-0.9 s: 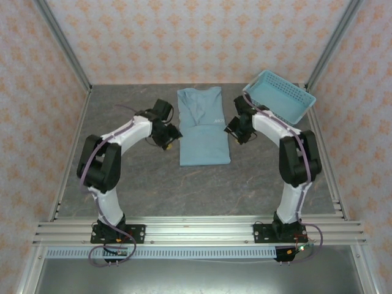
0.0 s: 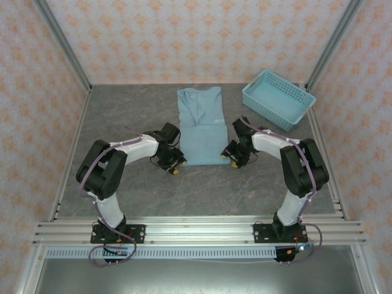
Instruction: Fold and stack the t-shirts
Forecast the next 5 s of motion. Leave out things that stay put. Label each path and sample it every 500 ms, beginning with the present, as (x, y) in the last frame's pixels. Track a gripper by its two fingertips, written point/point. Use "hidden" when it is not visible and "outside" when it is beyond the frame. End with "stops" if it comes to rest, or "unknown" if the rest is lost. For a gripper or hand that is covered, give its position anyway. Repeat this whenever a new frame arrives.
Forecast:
light blue printed t-shirt: (203, 127) (203, 127) (206, 156) (206, 150) (207, 144) (208, 139) (208, 134) (208, 134) (208, 134) (208, 133) (188, 123)
robot's left gripper: (178, 170)/(184, 165) (186, 162)/(186, 162) (178, 196)/(179, 196) (177, 195)/(177, 195) (183, 156)/(183, 156) (188, 115)/(188, 115) (180, 118)/(187, 112) (182, 148)/(192, 139) (210, 159)/(215, 145) (216, 154)/(217, 144) (204, 138)/(204, 137)
robot's right gripper: (224, 158)/(232, 164) (226, 162)/(226, 162) (229, 195)/(229, 195) (232, 197)/(232, 197) (232, 155)/(232, 155) (232, 122)/(232, 122) (223, 108)/(231, 116) (238, 124)/(248, 134) (242, 143)/(251, 153) stops

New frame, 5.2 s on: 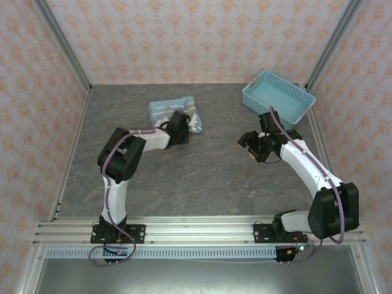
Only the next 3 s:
light blue printed t-shirt: (175, 116) (143, 111) (124, 107) stops
robot's left gripper: (185, 131)/(185, 130) (140, 122)/(140, 122) (127, 122)/(128, 120) (130, 125)/(137, 111) (116, 128)/(130, 110) (94, 160)/(115, 148) (109, 144)/(131, 139)
robot's right gripper: (241, 145)/(250, 154) (240, 143)/(249, 152) (229, 125)/(237, 135) (228, 119)/(235, 128) (243, 114)/(257, 129) (271, 143)/(293, 151) (273, 138)/(294, 146)

